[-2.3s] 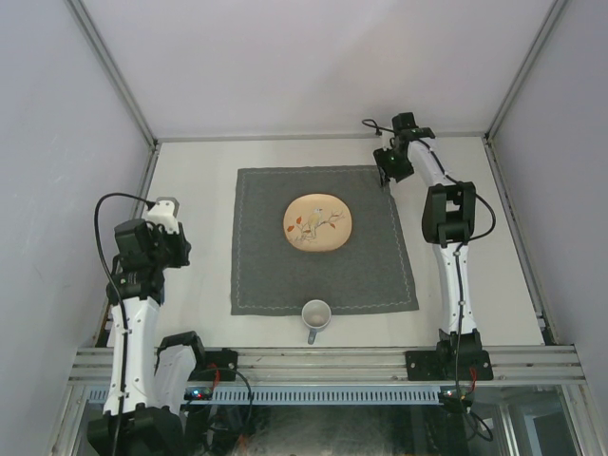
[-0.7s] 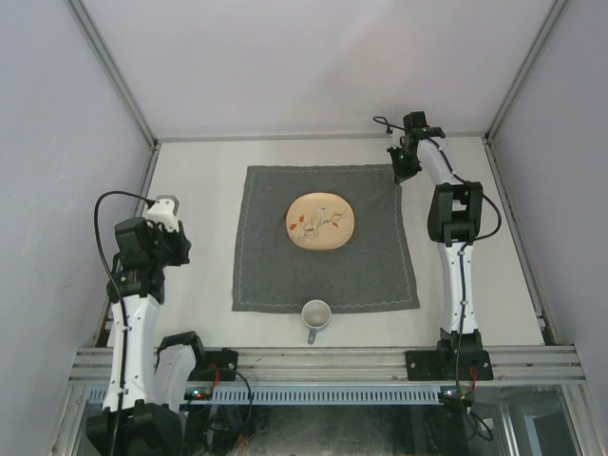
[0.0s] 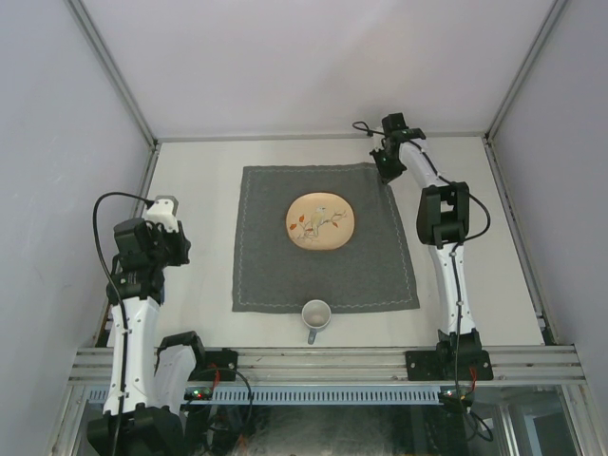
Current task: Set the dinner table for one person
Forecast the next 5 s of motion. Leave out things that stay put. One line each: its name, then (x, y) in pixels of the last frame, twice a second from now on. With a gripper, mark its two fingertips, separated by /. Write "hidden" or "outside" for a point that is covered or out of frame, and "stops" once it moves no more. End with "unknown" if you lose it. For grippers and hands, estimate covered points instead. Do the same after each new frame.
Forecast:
blue-grey mug: (315, 317) (315, 317) (315, 317) (315, 317) (315, 317) (315, 317) (315, 316) (315, 313) (332, 259) (366, 178) (379, 178)
robot's left gripper: (185, 242)/(189, 243) (185, 242)/(189, 242) (185, 241)/(189, 241) (179, 238)/(183, 238) (179, 244)/(183, 244) (173, 245)/(178, 245) stops
robot's right gripper: (384, 183)/(385, 183) (384, 181)/(403, 175) (389, 170)/(409, 164) (346, 213)/(362, 198) (343, 270)/(354, 251) (324, 296)/(330, 276) (322, 310)/(326, 291) (319, 305)/(319, 304) (305, 262)/(305, 260) (376, 165)/(377, 163) (388, 176)/(389, 175)

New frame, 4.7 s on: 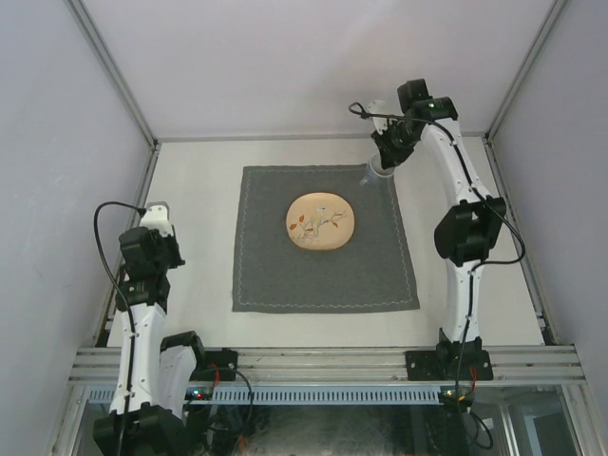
blue-grey mug: (379, 170) (378, 184) (379, 183) (378, 182) (374, 184) (379, 180) stops
robot's left gripper: (171, 245)/(176, 244) (170, 245)/(174, 245) (172, 250)/(176, 249) (172, 250)/(176, 250) (161, 249)/(186, 246) (149, 200)/(173, 198) (152, 194)/(175, 191) (138, 173)/(162, 169) (136, 172)/(161, 169) (137, 176)/(161, 174) (136, 184)/(161, 182)
robot's right gripper: (384, 167)/(385, 166) (385, 183)/(386, 182) (388, 181)/(389, 180) (387, 180)/(388, 179) (375, 186)/(392, 174) (385, 145)/(408, 129) (392, 167)/(416, 152) (420, 170)/(447, 154) (411, 195)/(433, 176) (358, 192)/(371, 171) (378, 190)/(392, 175)

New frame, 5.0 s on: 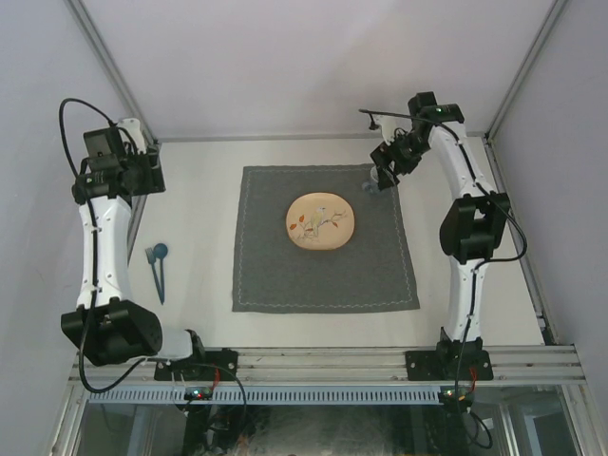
robot's left gripper: (136, 184)/(161, 182) (134, 190)/(159, 189) (135, 203)/(160, 201) (131, 209)/(157, 208) stops
robot's right gripper: (378, 190)/(392, 175) (349, 226)/(358, 208) (344, 210)/(355, 199) (334, 217)/(344, 206) (343, 214)/(353, 205) (338, 217)/(349, 208) (324, 225)/(334, 215) (306, 242)/(314, 230) (295, 254)/(302, 241) (291, 255)/(298, 243) (297, 246)/(305, 234)

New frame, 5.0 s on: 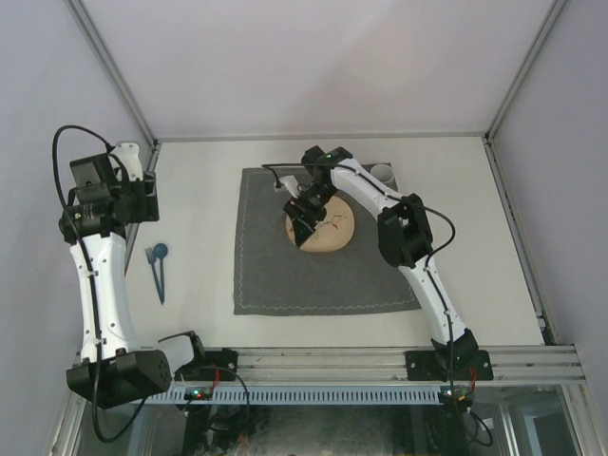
robot's left gripper: (130, 208)/(155, 207) (131, 234)/(156, 232) (156, 225)/(177, 221) (168, 217)/(188, 214) (164, 216)/(185, 214) (157, 198)/(178, 196) (136, 188)/(160, 187) (163, 233)/(184, 230) (162, 237)/(183, 233) stops
robot's right gripper: (299, 245)/(307, 233) (339, 202)/(351, 189) (341, 208)/(353, 196) (341, 215)/(352, 206) (342, 219)/(352, 210) (352, 188)/(364, 170) (355, 186)/(371, 163) (403, 211)/(429, 193) (386, 219)/(399, 225) (355, 216)/(367, 220) (345, 218)/(357, 222)

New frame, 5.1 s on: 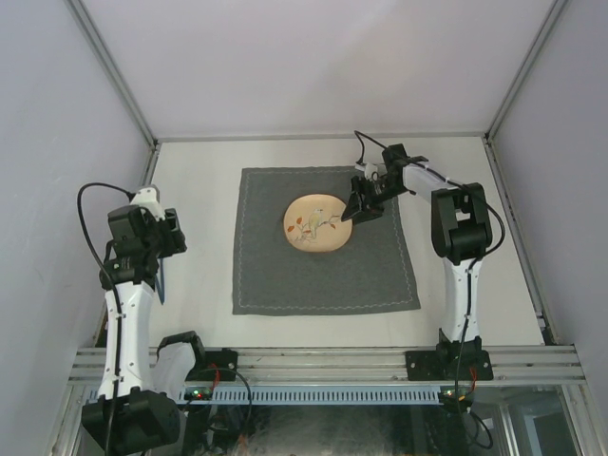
grey cloth placemat: (322, 241) (321, 241) (322, 242) (323, 242) (324, 243) (326, 242) (330, 240) (333, 239) stops
beige plate with bird design: (318, 223) (317, 223) (317, 224) (316, 226) (315, 228) (315, 228) (317, 227) (318, 225) (319, 226) (323, 223) (330, 227)
blue-grey mug: (378, 180) (377, 180) (378, 179) (378, 179) (379, 179) (382, 178) (386, 178) (391, 178) stops
robot's right gripper: (343, 219)/(353, 222) (342, 223)/(352, 225) (339, 227)/(347, 229) (342, 229)/(343, 230) (343, 229)/(343, 229) (350, 224)/(350, 224) (350, 223)/(351, 223) (348, 225)/(348, 225) (348, 224)/(349, 224) (355, 222)/(355, 222) (360, 227)/(360, 228)

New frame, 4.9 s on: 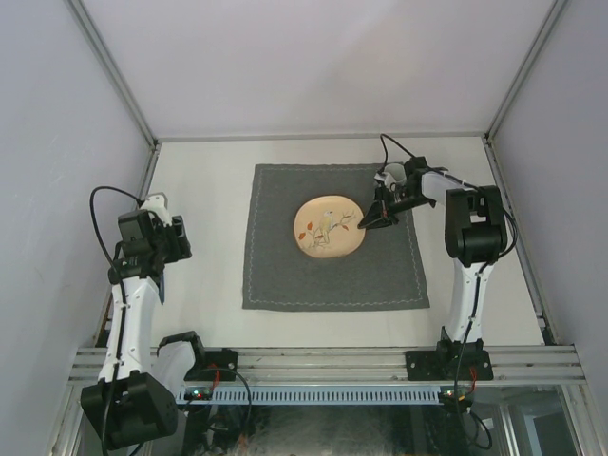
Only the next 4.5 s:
robot's right gripper: (359, 227)/(360, 227) (361, 229)/(362, 229) (363, 228)/(363, 228) (359, 230)/(359, 230) (358, 231)/(359, 232) (359, 229)/(363, 231) (357, 217)/(360, 219) (384, 179)/(388, 179) (412, 190)/(418, 190) (409, 168)/(419, 167)

